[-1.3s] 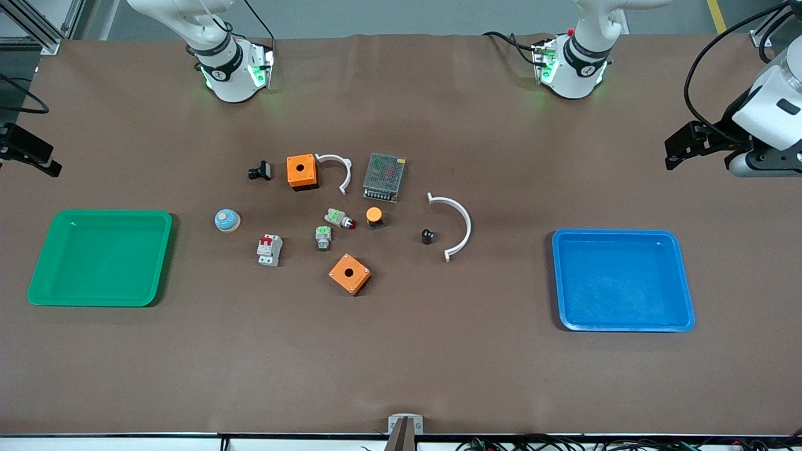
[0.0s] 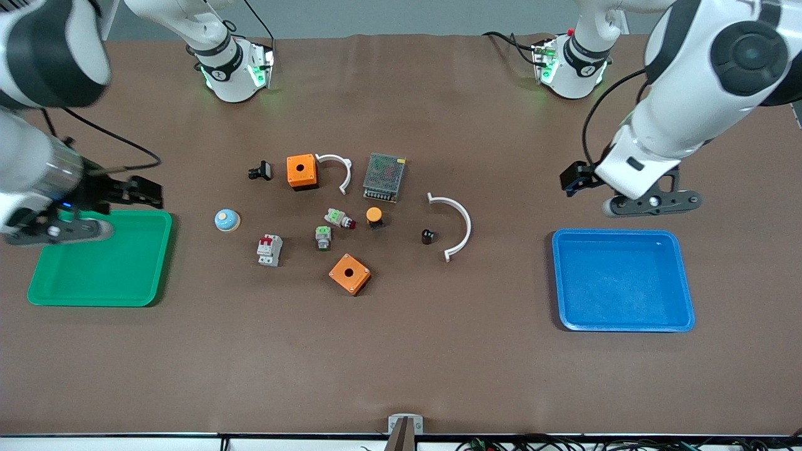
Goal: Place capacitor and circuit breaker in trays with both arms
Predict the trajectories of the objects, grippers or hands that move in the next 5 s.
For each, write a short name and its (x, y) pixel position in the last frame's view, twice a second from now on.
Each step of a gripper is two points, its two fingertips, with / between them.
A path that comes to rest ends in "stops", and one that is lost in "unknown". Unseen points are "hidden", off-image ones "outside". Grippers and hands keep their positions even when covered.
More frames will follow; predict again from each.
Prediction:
white circuit breaker with red switches: (269, 251) (269, 251) (269, 251) (269, 251) (269, 251) (269, 251) (269, 251) (257, 249) (175, 251) (106, 253) (104, 256)
small black capacitor: (427, 236) (427, 236) (427, 236) (427, 236) hidden hidden hidden hidden hidden (527, 273) (576, 275)
robot's left gripper: (570, 193)/(617, 189) (515, 207)/(558, 200) (457, 218)/(494, 206) (422, 225)/(452, 212) (413, 230)/(437, 219) (415, 239)/(437, 229) (416, 241)/(435, 233) (421, 240)/(432, 235) (439, 260)/(450, 254) (544, 281)/(557, 275) (607, 285)/(620, 280)
robot's right gripper: (110, 209)/(159, 203) (179, 241)/(221, 233) (215, 248)/(250, 246) (236, 251)/(269, 251) (245, 250)/(277, 250) (249, 249)/(279, 249) (260, 248)/(274, 248) (247, 247)/(261, 248) (156, 250)/(171, 251) (79, 252)/(95, 252) (81, 257)/(95, 258)

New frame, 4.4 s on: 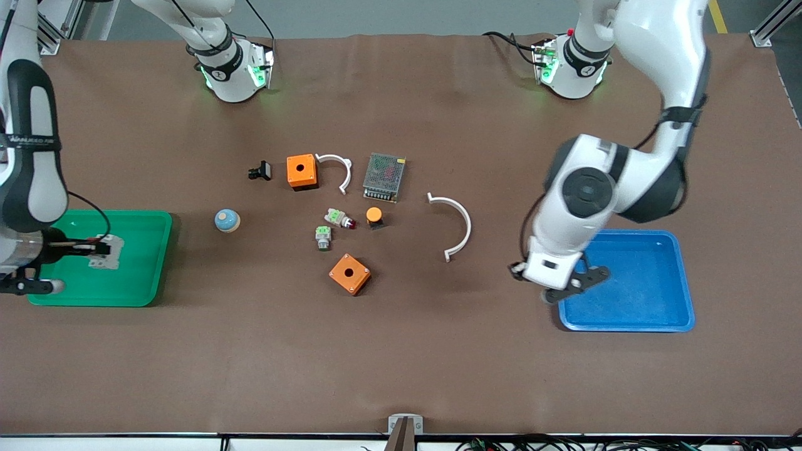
small black capacitor: (518, 273) (566, 274) (615, 276) (653, 277) stops
robot's left gripper: (524, 277)/(537, 271) (602, 285)/(615, 280) (628, 283)/(640, 280) (653, 280)/(666, 279) (653, 279)/(666, 278) (648, 286)/(676, 286) (693, 263)/(743, 265) (708, 201)/(766, 203) (676, 152)/(732, 155) (671, 146)/(726, 148) (677, 151)/(733, 153)
robot's right gripper: (93, 250)/(108, 250) (77, 256)/(91, 256) (86, 261)/(101, 261) (86, 261)/(104, 262) (71, 248)/(106, 249) (96, 227)/(135, 231) (83, 204)/(125, 206) (51, 183)/(97, 186) (4, 174)/(56, 178) outside/(47, 177) outside/(41, 176)

